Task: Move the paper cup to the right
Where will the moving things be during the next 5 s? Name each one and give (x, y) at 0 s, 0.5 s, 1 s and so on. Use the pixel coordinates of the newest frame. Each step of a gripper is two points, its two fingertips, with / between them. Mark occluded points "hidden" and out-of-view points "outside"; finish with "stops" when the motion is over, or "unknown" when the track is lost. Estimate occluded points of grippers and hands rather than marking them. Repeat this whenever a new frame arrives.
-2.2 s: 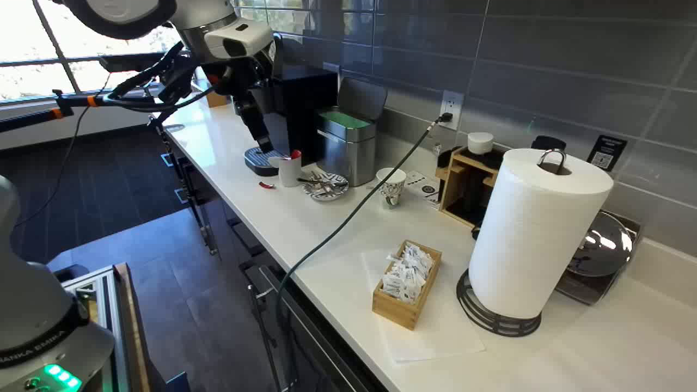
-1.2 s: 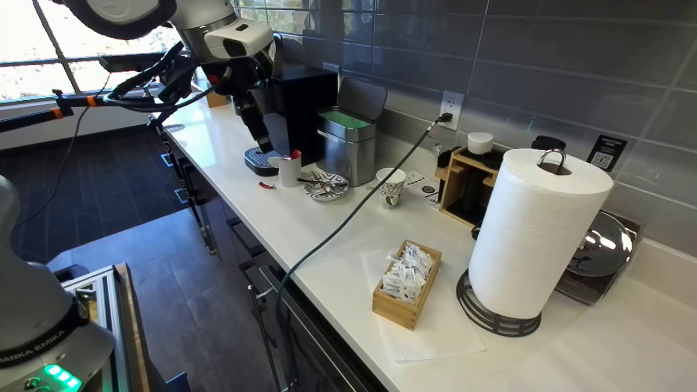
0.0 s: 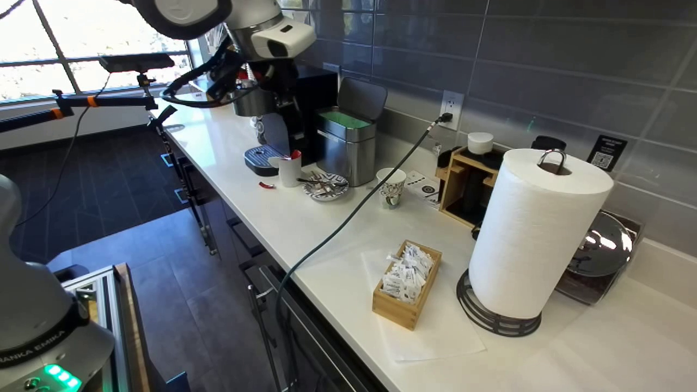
gripper: (302, 146)/(296, 125) (366, 147)/(358, 128) (396, 159)/(382, 144) (369, 161)/(360, 145) (366, 161)/(360, 143) (350, 165)/(356, 148) (348, 181)/(364, 166) (349, 179)/(369, 166) (356, 180)/(381, 171) (363, 180)/(387, 173) (372, 182)/(383, 179)

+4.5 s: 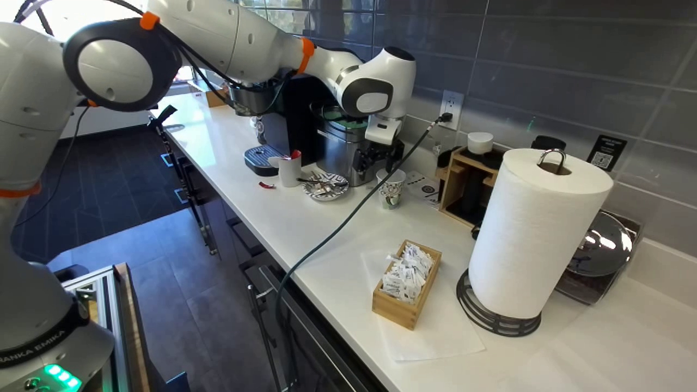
patterned paper cup: (390, 187) (390, 187) (383, 178) (375, 168) (365, 161) (367, 172) (381, 192) (398, 191) (414, 192) (422, 205) (425, 213)
gripper: (363, 180)/(387, 173) (373, 182)/(383, 179) (379, 180)/(380, 179) (369, 163)/(370, 162) (355, 158)/(356, 157) (351, 166)/(353, 165) (364, 189)/(366, 188) (387, 175)/(388, 174) (401, 183)/(403, 183) (410, 196)/(412, 196) (411, 205)/(420, 203)

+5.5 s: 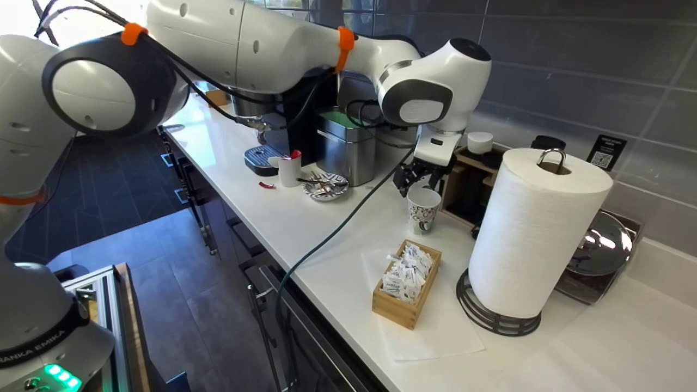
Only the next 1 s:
gripper: (404, 196)/(430, 188) (398, 185)/(423, 169) (392, 191)/(417, 175)

